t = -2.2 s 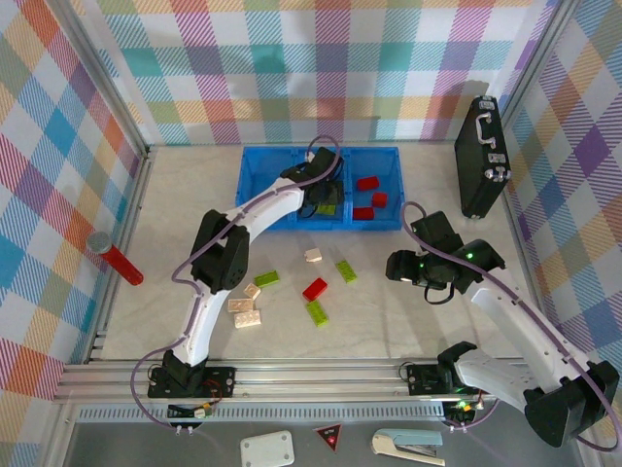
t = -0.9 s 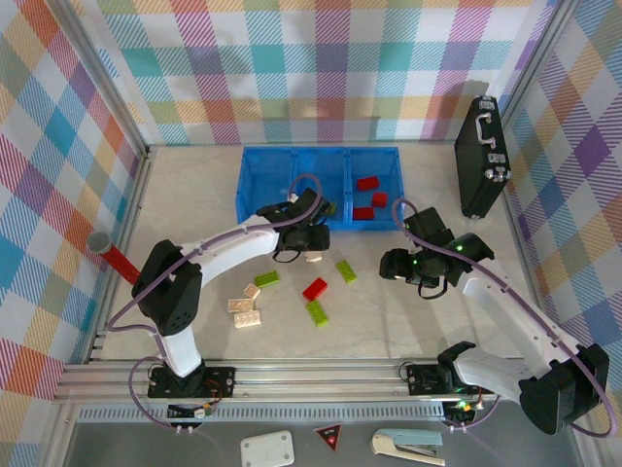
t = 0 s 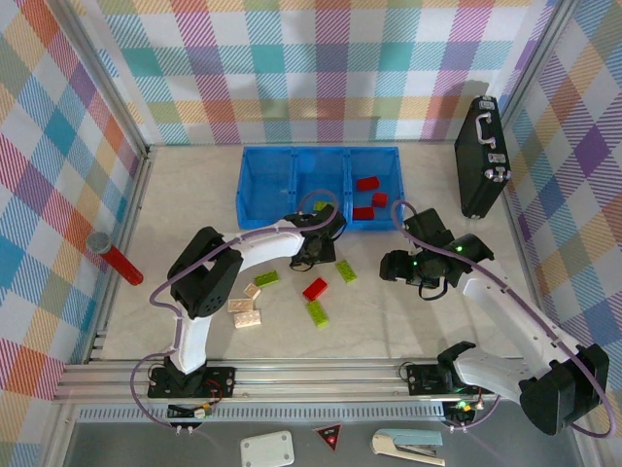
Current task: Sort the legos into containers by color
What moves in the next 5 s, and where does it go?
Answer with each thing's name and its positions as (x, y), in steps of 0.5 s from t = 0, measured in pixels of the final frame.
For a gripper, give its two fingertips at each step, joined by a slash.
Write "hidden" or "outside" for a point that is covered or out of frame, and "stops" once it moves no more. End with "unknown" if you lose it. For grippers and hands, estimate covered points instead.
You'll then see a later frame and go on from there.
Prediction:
robot's left gripper: (304, 258)/(325, 255) (306, 257)/(324, 255) (306, 257)/(322, 255) (306, 257)/(322, 255) (303, 251)/(318, 250) (278, 231)/(294, 231) (255, 204)/(271, 204) (264, 198)/(279, 198) (263, 203)/(278, 204) (261, 203)/(279, 204) (258, 194)/(277, 194)

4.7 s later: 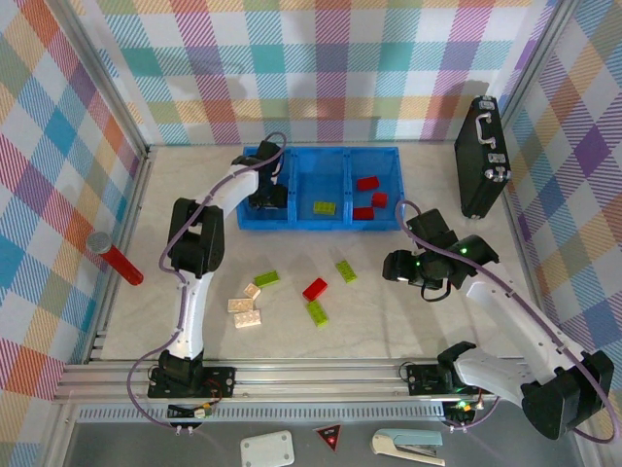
robot's left gripper: (261, 203)/(279, 204) (256, 196)/(275, 196) (246, 216)/(266, 216) (243, 256)/(263, 255) (241, 283)/(261, 283) (227, 305)/(260, 302) (225, 309)/(253, 307) (228, 309)/(251, 307) (229, 304)/(251, 302) (233, 284)/(255, 283) (249, 247)/(271, 247)
robot's right gripper: (389, 272)/(413, 277) (385, 269)/(409, 274) (376, 270)/(399, 274) (370, 273)/(393, 276) (368, 275)/(391, 277) (367, 276)/(390, 278) (365, 277)/(389, 279) (363, 279)/(387, 281) (362, 280)/(386, 282) (365, 280)/(388, 281) (374, 282)/(398, 283)

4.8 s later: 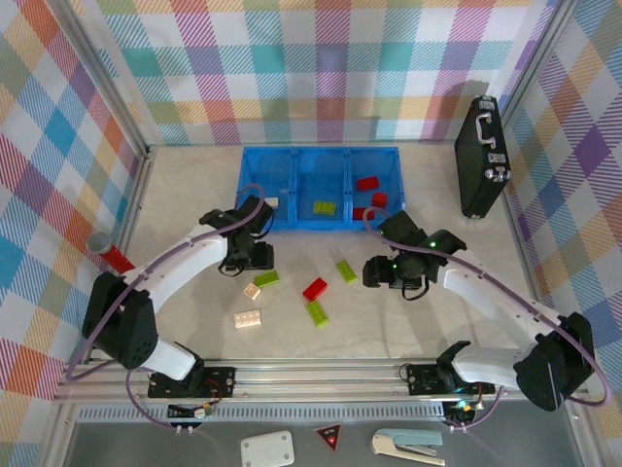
long beige lego brick: hidden (264, 211) (266, 203) (267, 193) (270, 191) stops
robot's left gripper: (242, 265)/(265, 264) (252, 219)/(273, 219) (257, 192)/(277, 192) (256, 191)/(274, 190) (257, 191)/(275, 190) (258, 190)/(279, 188) (257, 189)/(278, 187) (247, 178)/(271, 176) (221, 198)/(247, 197) (215, 214)/(239, 212) (212, 211)/(236, 209)
robot's right gripper: (369, 280)/(393, 281) (379, 285)/(404, 286) (384, 286)/(408, 288) (386, 288)/(411, 290) (387, 288)/(412, 291) (388, 288)/(413, 291) (388, 289)/(413, 292) (381, 284)/(406, 286) (365, 271)/(389, 271) (332, 274)/(355, 267) (305, 287)/(326, 274)

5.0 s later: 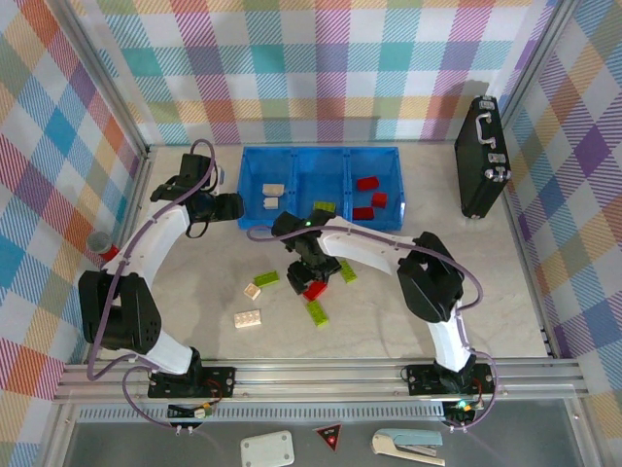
red lego brick: (315, 289) (315, 289) (315, 290) (315, 290) (323, 279) (353, 262) (377, 244) (375, 218) (372, 196) (368, 190) (367, 190)
robot's right gripper: (304, 287)/(326, 274) (305, 296)/(328, 279) (305, 300)/(325, 285) (305, 299)/(323, 286) (307, 286)/(326, 275) (345, 266)/(366, 260) (366, 253)/(388, 251) (364, 219)/(385, 220) (359, 193)/(379, 199) (357, 187)/(374, 196) (354, 185)/(374, 197)

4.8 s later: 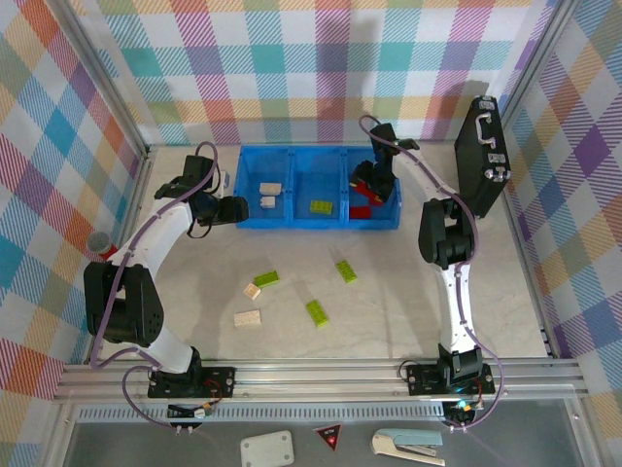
robot's left gripper: (220, 216)/(242, 213) (221, 217)/(243, 214) (221, 218)/(243, 214) (223, 220)/(245, 217) (236, 219)/(258, 217) (247, 246)/(270, 245) (247, 271)/(271, 271) (241, 283)/(265, 283) (241, 289)/(262, 288) (238, 289)/(258, 290) (239, 289)/(255, 289)
robot's right gripper: (355, 186)/(373, 196) (354, 185)/(374, 197) (360, 186)/(381, 196) (361, 204)/(384, 211) (367, 236)/(390, 243) (370, 258)/(393, 265) (375, 264)/(398, 270) (382, 280)/(406, 285) stops

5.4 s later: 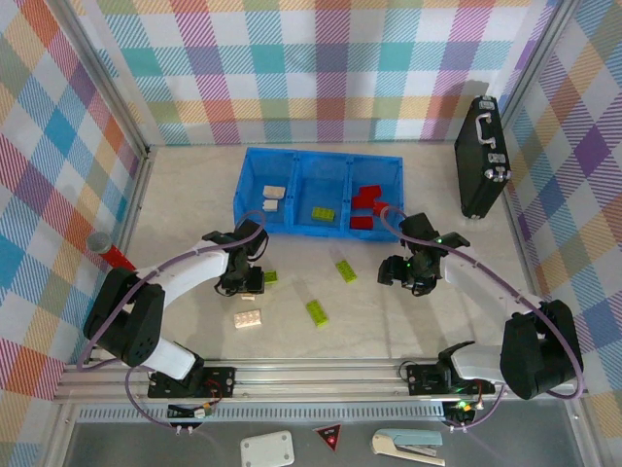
small beige lego brick: (248, 294) (246, 294) hidden hidden hidden hidden (257, 205) (257, 207) hidden (257, 207) (257, 207)
robot's left gripper: (241, 290)/(256, 290) (240, 297)/(253, 297) (241, 293)/(253, 293) (252, 257)/(264, 257) (252, 220)/(264, 221) (251, 203)/(262, 205) (250, 204)/(262, 206) (250, 205)/(264, 208) (246, 204)/(261, 205) (224, 222)/(240, 222) (210, 232)/(225, 230)
robot's right gripper: (384, 281)/(408, 286) (384, 280)/(408, 286) (386, 282)/(410, 287) (388, 282)/(411, 288) (389, 284)/(413, 290) (390, 284)/(413, 291) (390, 285)/(413, 291) (390, 286)/(414, 292) (385, 280)/(408, 286) (360, 277)/(383, 277) (327, 288)/(349, 283)

